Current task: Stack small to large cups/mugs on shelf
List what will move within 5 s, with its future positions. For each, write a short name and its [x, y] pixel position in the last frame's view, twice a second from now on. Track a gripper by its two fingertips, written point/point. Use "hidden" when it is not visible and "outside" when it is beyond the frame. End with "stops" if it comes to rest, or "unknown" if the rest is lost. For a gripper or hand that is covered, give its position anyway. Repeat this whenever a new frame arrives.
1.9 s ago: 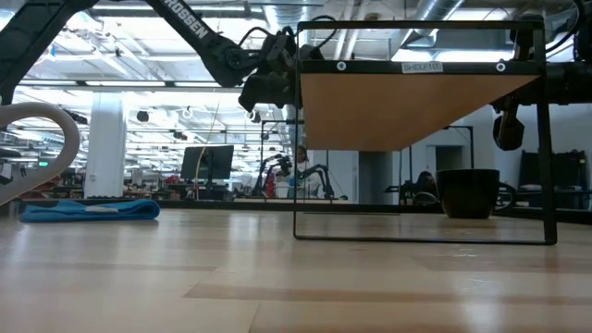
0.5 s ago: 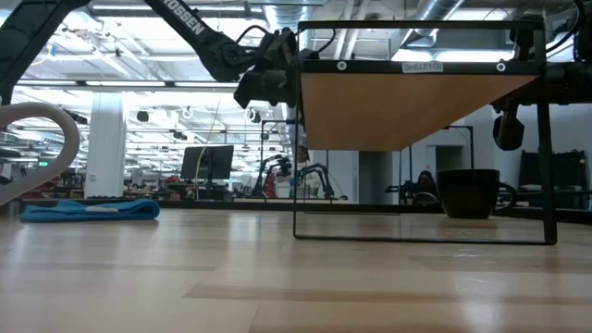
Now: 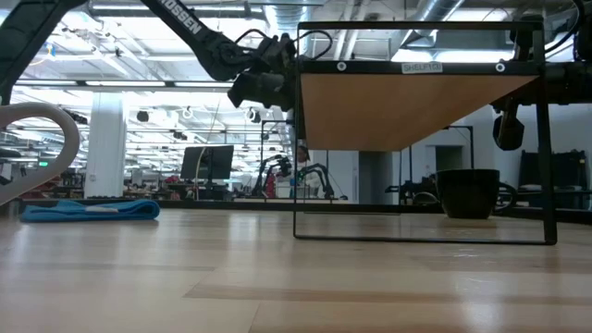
robot's left gripper: [337, 111]/[333, 94] [331, 121]/[328, 105] [310, 121]/[309, 106] [307, 75]/[306, 58] [346, 63]/[346, 46] [346, 74]/[349, 58] [343, 81]/[347, 66] [341, 87]/[348, 75] [334, 93]/[343, 84] [327, 100]/[337, 93] [320, 107]/[329, 99]

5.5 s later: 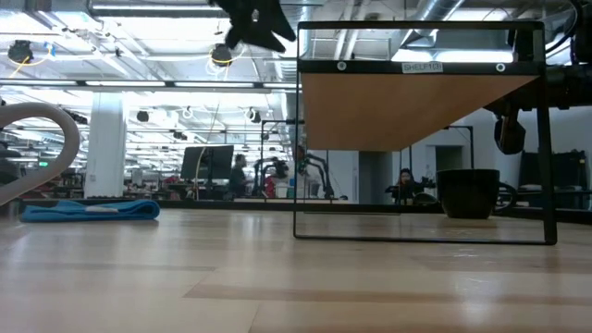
robot's left gripper: [286, 51]/[294, 43] [233, 5]/outside outside [189, 26]/[198, 7] [37, 7]/outside outside outside outside outside outside outside

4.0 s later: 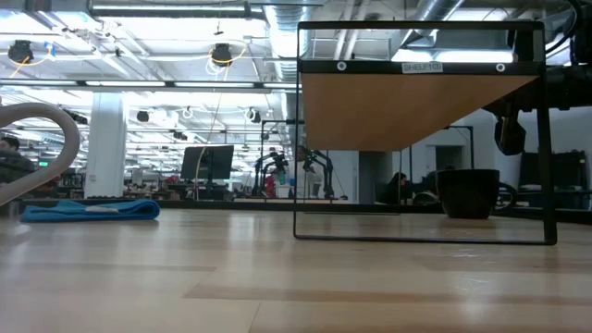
beige patterned mug: [37, 151] [35, 150] [33, 149] [32, 148] [33, 148] [45, 144] [95, 117] [176, 68] [256, 19] [315, 11] [339, 23]
robot's left gripper: outside outside outside outside outside outside [23, 105]/[24, 105] [114, 57]/[114, 57] [228, 32]/[228, 32] [290, 20]/[290, 20] [311, 45]/[311, 45]

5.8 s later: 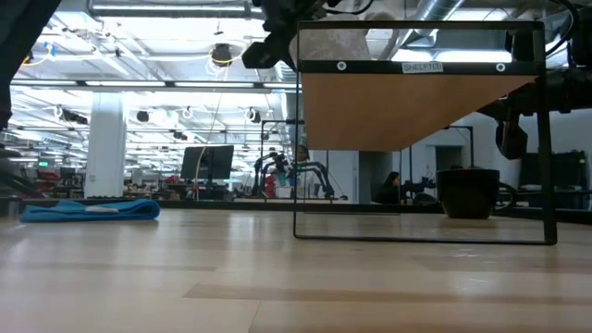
beige patterned mug: [339, 54] [339, 55] [345, 55] [348, 57] [353, 58] [358, 57] stops
robot's left gripper: [310, 79]/[310, 79] [309, 79]/[310, 78] [317, 75]/[320, 72] [317, 74]/[320, 71] [317, 74]/[328, 64] [330, 68]/[343, 54] [331, 69]/[343, 55] [334, 28]/[344, 13] outside outside outside
robot's right gripper: [450, 106]/[450, 110] [450, 106]/[450, 110] [450, 106]/[450, 110] [450, 106]/[450, 110] [450, 106]/[450, 110] [450, 106]/[450, 110] [450, 106]/[450, 109] [450, 106]/[450, 109] [454, 80]/[453, 84] [480, 21]/[477, 25] [483, 13]/[480, 17]

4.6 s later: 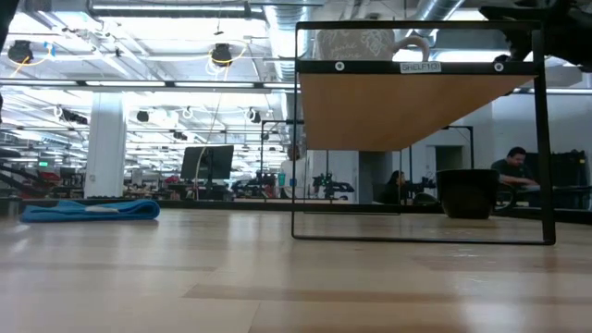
beige patterned mug: [359, 56] [359, 56] [359, 56] [359, 56] [359, 56] [359, 56] [359, 56] [357, 54] [355, 47] stops
robot's left gripper: outside outside outside [204, 33]/[203, 17] [199, 58]/[201, 46] [201, 51]/[198, 36] [201, 52]/[198, 38] [198, 58]/[195, 44] [198, 58]/[195, 44] [215, 76]/[213, 59] [252, 68]/[250, 48]
robot's right gripper: [484, 11]/[481, 15] [482, 14]/[479, 18] [472, 27]/[470, 31] [469, 30]/[467, 34] [444, 27]/[442, 31] [417, 34]/[416, 38] [414, 51]/[414, 55] [418, 61]/[418, 65] [400, 43]/[400, 48] [391, 40]/[390, 45] [395, 38]/[395, 43]

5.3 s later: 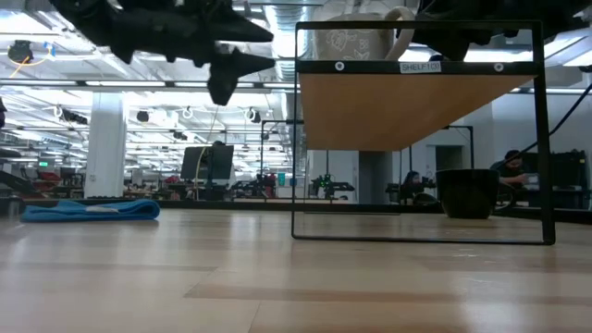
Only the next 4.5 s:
robot's left gripper: [274, 62]/[272, 42] [316, 61]/[313, 39] [325, 64]/[323, 45] [320, 70]/[317, 50] [320, 69]/[317, 47] [324, 64]/[322, 43] [323, 64]/[320, 44] [319, 61]/[314, 38] [322, 60]/[319, 38] [319, 59]/[315, 35]
robot's right gripper: [395, 38]/[395, 43] [395, 36]/[394, 41] [392, 38]/[391, 43] [389, 43]/[388, 48] [391, 50]/[391, 54] stops

